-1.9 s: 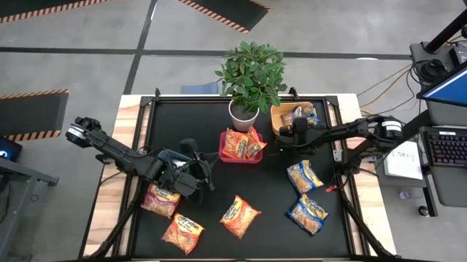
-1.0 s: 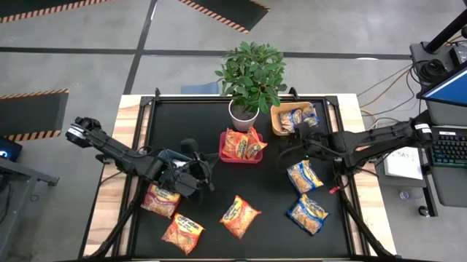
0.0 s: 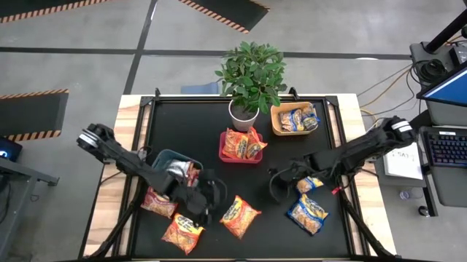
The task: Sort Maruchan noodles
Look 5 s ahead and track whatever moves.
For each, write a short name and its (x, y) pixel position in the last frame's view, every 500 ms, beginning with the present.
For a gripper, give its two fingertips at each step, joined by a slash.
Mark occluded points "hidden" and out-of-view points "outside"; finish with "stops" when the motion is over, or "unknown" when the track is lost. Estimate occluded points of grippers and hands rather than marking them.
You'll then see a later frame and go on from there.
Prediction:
orange Maruchan noodle packet: (240, 216) (240, 216) (239, 217) (238, 217) (237, 217) (237, 218) (237, 218) (237, 217) (236, 194) (234, 156) (237, 148)
left gripper: (218, 193)/(219, 198) (228, 214)/(227, 222) (230, 216)/(230, 222) (231, 217)/(231, 222) (231, 218)/(231, 221) (231, 218)/(231, 221) (231, 218)/(231, 221) (225, 209)/(225, 225) (212, 188)/(215, 208) (193, 160)/(201, 178) (190, 159)/(199, 175)
right gripper: (269, 184)/(265, 167) (261, 202)/(255, 186) (257, 208)/(248, 192) (252, 214)/(243, 199) (246, 220)/(237, 206) (243, 221)/(236, 211) (241, 220)/(238, 215) (240, 218)/(238, 214) (240, 195)/(238, 192) (239, 159)/(239, 156) (240, 151)/(239, 148)

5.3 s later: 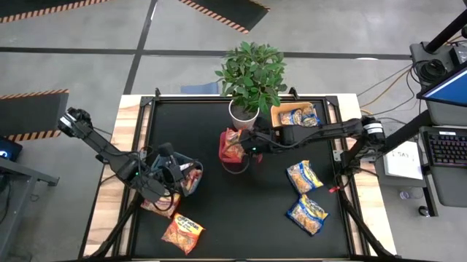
orange Maruchan noodle packet: (238, 144) (239, 144) (240, 145) (240, 147) (242, 148) (244, 150) stops
left gripper: (189, 158)/(198, 173) (189, 158)/(198, 173) (189, 158)/(198, 173) (189, 158)/(198, 173) (190, 159)/(198, 173) (203, 174)/(207, 182) (216, 196)/(217, 200) (221, 212)/(222, 215) (222, 213)/(223, 216) (218, 216)/(219, 219) (200, 207)/(203, 212)
right gripper: (240, 147)/(239, 144) (241, 147)/(240, 144) (241, 150)/(240, 143) (240, 155)/(240, 142) (243, 156)/(242, 141) (251, 164)/(251, 146) (257, 172)/(261, 152) (260, 173)/(265, 153) (258, 173)/(264, 153) (260, 172)/(265, 152) (262, 170)/(267, 150)

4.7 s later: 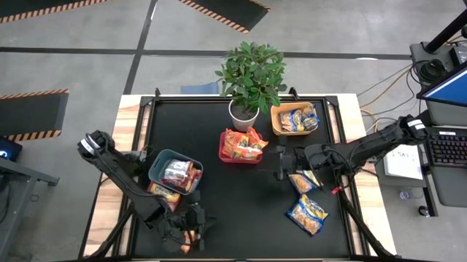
pink Maruchan noodle packet: (161, 200) (161, 200) (161, 200) (161, 200) (162, 200) (170, 204) (191, 205) (211, 191) (220, 188) (222, 188) (225, 190)
left gripper: (216, 218)/(217, 221) (188, 201)/(193, 207) (170, 197)/(180, 207) (168, 200)/(180, 210) (168, 201)/(180, 211) (174, 204)/(184, 213) (192, 204)/(200, 212) (209, 193)/(216, 201) (212, 191)/(218, 199) (213, 188)/(219, 196) (223, 186)/(227, 194)
right gripper: (261, 171)/(266, 151) (263, 170)/(268, 150) (263, 170)/(268, 150) (263, 170)/(268, 150) (263, 170)/(268, 150) (263, 170)/(268, 150) (263, 170)/(268, 150) (262, 169)/(267, 149) (260, 168)/(264, 149) (258, 167)/(261, 154) (258, 177)/(258, 171)

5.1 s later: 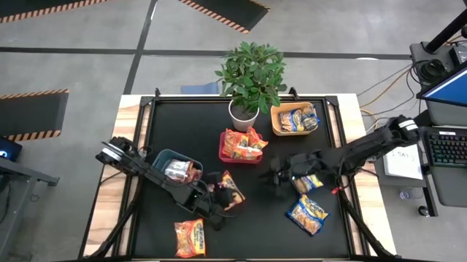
left gripper: (225, 186)/(228, 194) (221, 190)/(223, 195) (220, 189)/(222, 193) (219, 188)/(220, 192) (213, 179)/(218, 195) (214, 179)/(219, 197) (220, 179)/(224, 198) (224, 182)/(227, 196) (225, 187)/(226, 192) (230, 190)/(230, 193) (219, 183)/(220, 186)
right gripper: (258, 179)/(258, 175) (243, 189)/(242, 186) (237, 193)/(235, 189) (233, 194)/(233, 191) (238, 192)/(237, 189) (239, 191)/(238, 188) (239, 191)/(238, 188) (239, 191)/(238, 188) (239, 193)/(238, 188) (242, 195)/(239, 182) (245, 192)/(244, 182)

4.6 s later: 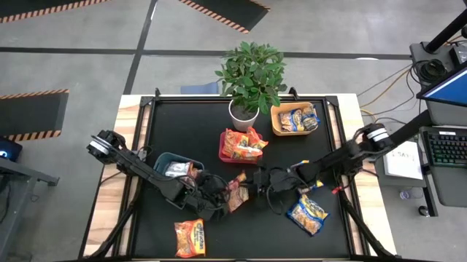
pink Maruchan noodle packet: (233, 192) (219, 183) (204, 173) (185, 167) (170, 160) (167, 161) stops
left gripper: (231, 190)/(231, 193) (216, 181)/(217, 184) (201, 172)/(204, 175) (182, 164)/(184, 167) (167, 157)/(169, 160) (165, 159)/(167, 162) (164, 162)/(167, 164) (161, 159)/(171, 167) (163, 159)/(175, 170) (169, 159)/(180, 173) (200, 170)/(206, 183)
right gripper: (242, 195)/(239, 180) (246, 191)/(245, 183) (250, 188)/(250, 185) (250, 187)/(250, 185) (250, 187)/(250, 185) (250, 187)/(250, 185) (250, 187)/(250, 185) (250, 187)/(250, 185) (250, 187)/(250, 185) (250, 187)/(250, 184) (275, 181)/(275, 178)

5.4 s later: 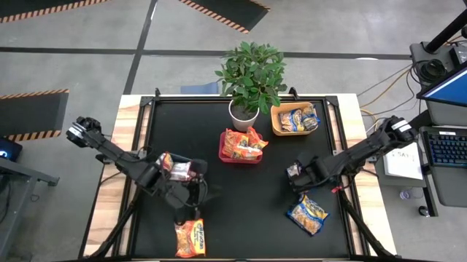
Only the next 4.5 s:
blue Maruchan noodle packet: (303, 178) (282, 189) (281, 190) (266, 192) (262, 193) (262, 192) (263, 192) (262, 192) (260, 191) (256, 191)
left gripper: (217, 187)/(218, 193) (223, 180)/(224, 183) (232, 184)/(233, 188) (235, 185)/(236, 188) (242, 188)/(242, 193) (251, 193)/(251, 198) stops
right gripper: (294, 180)/(293, 176) (276, 191)/(274, 188) (279, 196)/(277, 192) (266, 194)/(264, 191) (269, 193)/(266, 187) (276, 193)/(272, 183) (279, 194)/(274, 180) (275, 194)/(271, 179) (270, 190)/(268, 181) (262, 191)/(261, 187)

